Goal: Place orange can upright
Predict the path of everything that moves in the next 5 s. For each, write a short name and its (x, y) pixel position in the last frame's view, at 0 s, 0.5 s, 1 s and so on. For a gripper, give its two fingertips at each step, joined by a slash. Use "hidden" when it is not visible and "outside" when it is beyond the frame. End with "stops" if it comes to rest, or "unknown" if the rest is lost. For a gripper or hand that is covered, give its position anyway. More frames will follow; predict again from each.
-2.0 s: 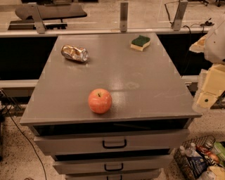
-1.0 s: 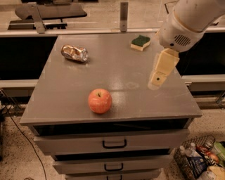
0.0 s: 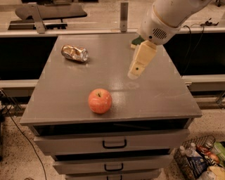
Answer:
orange can: (75, 53) (75, 53) (75, 53) (75, 53) (75, 53) (74, 53) (73, 51) (75, 49) stops
robot gripper: (131, 77)/(134, 60) (101, 69)/(105, 53) (80, 61)/(85, 47) (68, 57)/(74, 45) (66, 59)/(71, 46) (64, 63)/(70, 49) (65, 65)/(71, 51) (65, 64)/(70, 50) (64, 61)/(69, 47) (63, 57)/(69, 44) (63, 57)/(68, 45)

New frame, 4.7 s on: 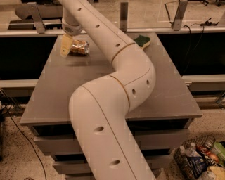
orange can: (76, 47) (75, 48) (74, 50) (74, 49) (77, 43) (81, 36) (86, 34) (91, 35) (91, 42) (95, 50) (98, 57)
robot gripper: (63, 56)/(68, 43) (63, 58)/(68, 46) (64, 60)/(68, 49) (65, 59)/(69, 48) (67, 51)/(71, 41) (70, 43)/(73, 33) (75, 39)/(78, 29) (79, 39)/(83, 28) (79, 43)/(85, 31) (83, 50)/(88, 38) (88, 57)/(92, 45)

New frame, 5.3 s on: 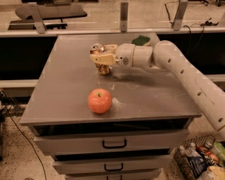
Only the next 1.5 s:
robot gripper: (91, 58)/(96, 47) (93, 60)/(97, 49) (94, 62)/(99, 50) (96, 63)/(101, 51)

